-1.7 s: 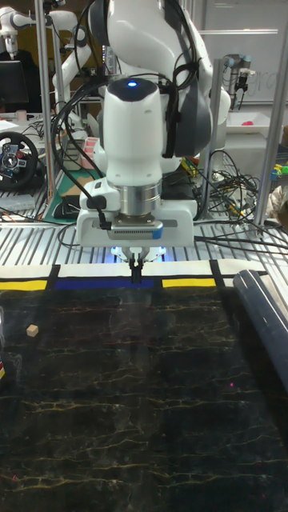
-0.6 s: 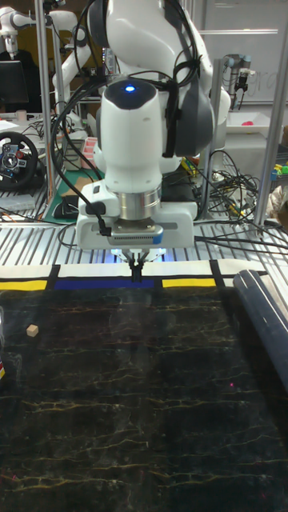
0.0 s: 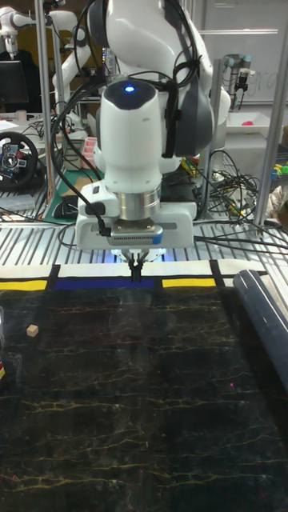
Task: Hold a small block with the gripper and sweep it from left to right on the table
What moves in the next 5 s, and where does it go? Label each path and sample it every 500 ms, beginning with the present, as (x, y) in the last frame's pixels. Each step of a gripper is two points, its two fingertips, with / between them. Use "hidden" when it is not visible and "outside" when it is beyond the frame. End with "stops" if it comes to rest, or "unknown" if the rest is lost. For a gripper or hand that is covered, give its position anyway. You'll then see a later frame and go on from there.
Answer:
black two-finger robot gripper: (134, 282)/(139, 282) (132, 286)/(137, 286) (128, 292)/(133, 292) (121, 301)/(126, 301) (115, 310)/(120, 310) (105, 315)/(110, 315) (93, 317)/(98, 317) (93, 317)/(98, 317) (92, 317)/(97, 317) (92, 318)/(97, 318) (93, 322)/(98, 322)

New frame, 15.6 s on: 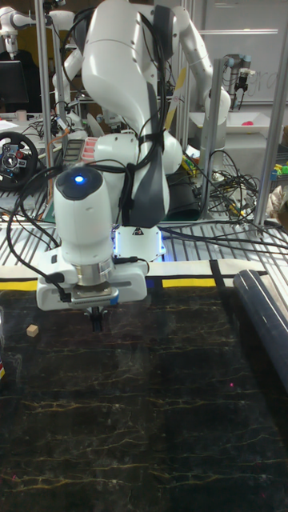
black two-finger robot gripper: (95, 332)/(100, 331) (86, 330)/(91, 330) (77, 329)/(82, 329) (72, 329)/(77, 328) (70, 329)/(74, 328) (67, 329)/(72, 328) (56, 328)/(61, 328) (43, 328)/(48, 327) (30, 327)/(35, 327) (26, 326)/(31, 325) (23, 324)/(28, 324)

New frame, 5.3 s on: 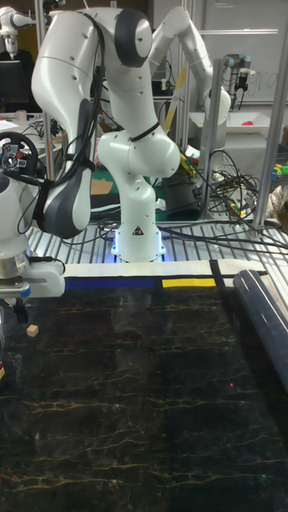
black two-finger robot gripper: (21, 323)/(26, 323) (19, 323)/(24, 323) (16, 323)/(21, 322) (11, 323)/(16, 322) (13, 322)/(18, 321) (19, 320)/(24, 320) (25, 319)/(30, 319) stops

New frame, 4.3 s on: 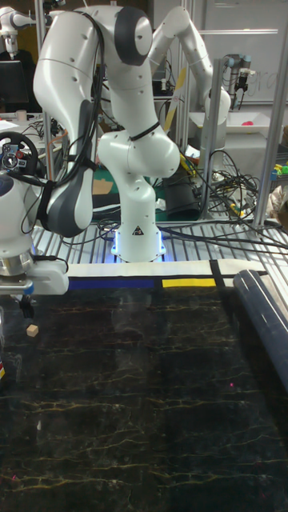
black two-finger robot gripper: (27, 318)/(32, 318) (27, 319)/(32, 318) (27, 319)/(32, 319) (27, 321)/(32, 321) (27, 324)/(32, 324) (27, 324)/(32, 324) (27, 325)/(32, 325) (25, 325)/(29, 325) (22, 325)/(27, 325) (23, 326)/(28, 327) (25, 328)/(30, 329)

